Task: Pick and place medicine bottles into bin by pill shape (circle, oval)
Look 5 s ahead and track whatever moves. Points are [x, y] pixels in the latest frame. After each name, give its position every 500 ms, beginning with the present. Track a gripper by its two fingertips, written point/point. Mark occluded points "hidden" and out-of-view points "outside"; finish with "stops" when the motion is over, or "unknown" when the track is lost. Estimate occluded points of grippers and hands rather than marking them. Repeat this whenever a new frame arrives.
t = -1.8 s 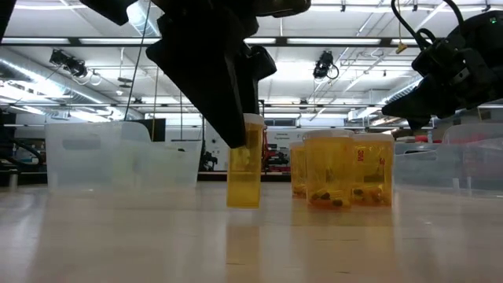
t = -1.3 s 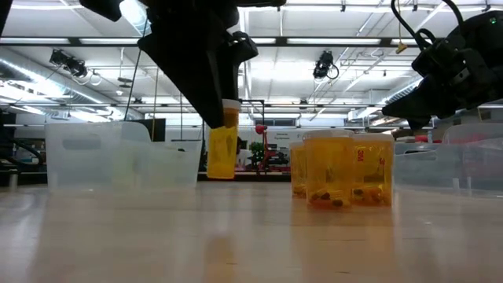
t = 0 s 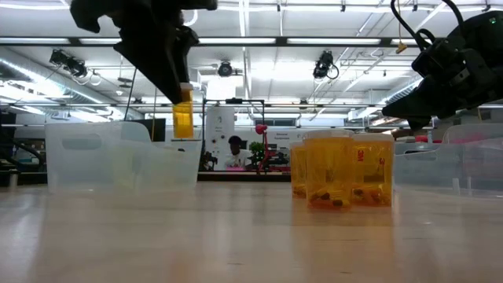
slim amber pill bottle: [183, 111] [152, 112] [126, 136] [122, 161] [121, 164] stops
robot's left gripper: [188, 101]/[181, 102] [154, 98]/[151, 99] [129, 123]/[126, 126] [119, 142]/[115, 146] [118, 144]/[115, 148] [117, 144]/[113, 148] [131, 115]/[126, 118] [132, 75]/[127, 72] [133, 58]/[125, 55] [119, 66]/[110, 63] [110, 50]/[101, 46]
robot's right gripper: [382, 112]/[382, 112] [382, 112]/[382, 112] [382, 112]/[382, 112] [382, 112]/[382, 112] [382, 112]/[382, 112] [382, 112]/[382, 112] [382, 112]/[382, 112] [382, 112]/[382, 112] [382, 112]/[382, 112] [381, 109]/[381, 109] [375, 66]/[375, 66]

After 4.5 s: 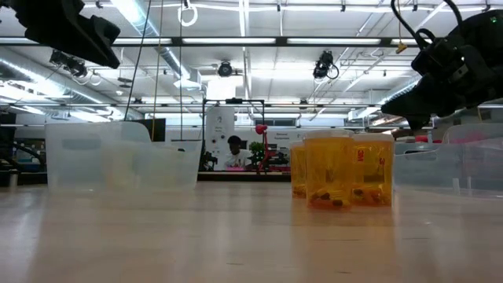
robot's left gripper: [119, 66]/[110, 63] [110, 50]/[101, 46] [112, 43]/[104, 38] [103, 49]/[99, 47] [94, 54]/[90, 52] [81, 68]/[78, 66] [88, 69]/[86, 68] [92, 68]/[89, 66] stops
robot's right gripper: [381, 109]/[381, 109] [375, 66]/[375, 66] [374, 67]/[374, 67] [358, 70]/[358, 70] [321, 95]/[321, 96] [311, 109]/[313, 116] [286, 104]/[287, 111] [281, 110]/[283, 116] [268, 131]/[271, 133] [287, 150]/[288, 150] [307, 156]/[306, 156]

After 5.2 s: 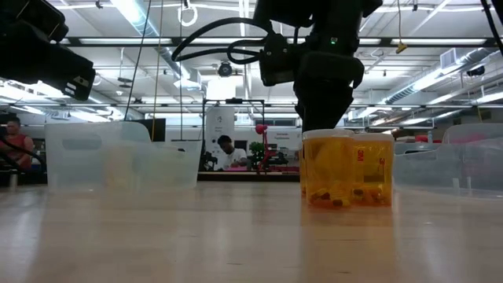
wide amber pill bottle: [317, 169] [317, 169] [332, 164] [351, 127] [368, 107] [386, 105] [424, 117] [440, 140] [449, 159] [433, 160] [424, 160]
robot's right gripper: [307, 156]/[306, 156] [305, 156]/[306, 157] [323, 155]/[324, 154] [337, 113]/[339, 119] [360, 103]/[359, 108] [374, 98]/[372, 102] [411, 112]/[414, 115] [442, 147]/[447, 145] [436, 154]/[441, 153] [412, 151]/[418, 152] [409, 150]/[416, 152]

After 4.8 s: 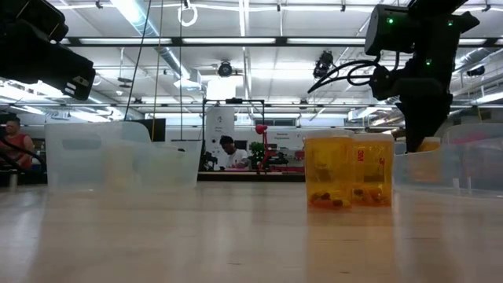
robot's right gripper: [409, 151]/[416, 152] [409, 150]/[416, 152] [401, 142]/[410, 145] [376, 116]/[386, 121] [344, 116]/[351, 121] [331, 135]/[337, 139] [335, 148]/[341, 149] [345, 165]/[349, 165] [344, 171]/[348, 171] [350, 163]/[354, 165] [355, 124]/[360, 131]

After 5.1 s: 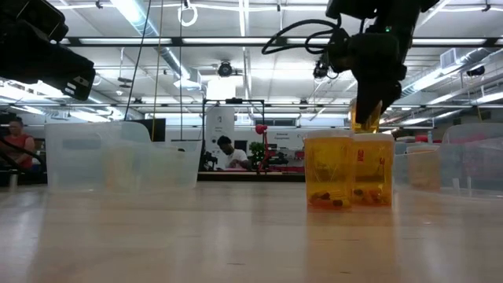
wide amber pill bottle: [365, 123] [402, 119] [428, 103] [461, 121] [478, 148] [473, 156] [472, 162] [471, 167] stops
robot's right gripper: [359, 121]/[364, 128] [397, 120]/[400, 126] [424, 103]/[427, 109] [464, 124]/[466, 126] [481, 153]/[482, 151] [464, 156]/[456, 150] [457, 155]/[451, 150] [465, 171]/[463, 165] [463, 172]/[463, 165] [463, 169]/[464, 162] [453, 144]/[456, 137]

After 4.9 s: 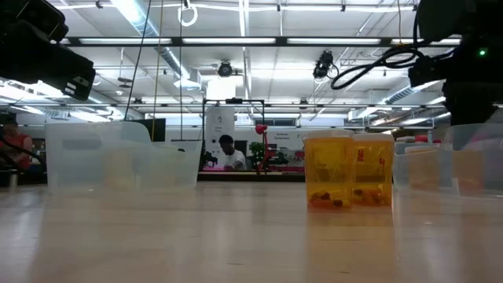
wide amber pill bottle: [329, 170] [329, 170] [329, 170] [329, 170] [328, 170] [328, 170] [327, 170] [318, 162] [322, 121] [364, 98] [402, 88]
robot's right gripper: [455, 149]/[458, 143] [405, 117]/[411, 117] [367, 112]/[370, 120] [309, 91]/[311, 102] [281, 94]/[278, 109] [307, 133]/[296, 136] [322, 152]/[309, 151] [310, 150]/[302, 148] [308, 109]/[307, 109] [359, 92]/[356, 93] [387, 75]/[383, 77]

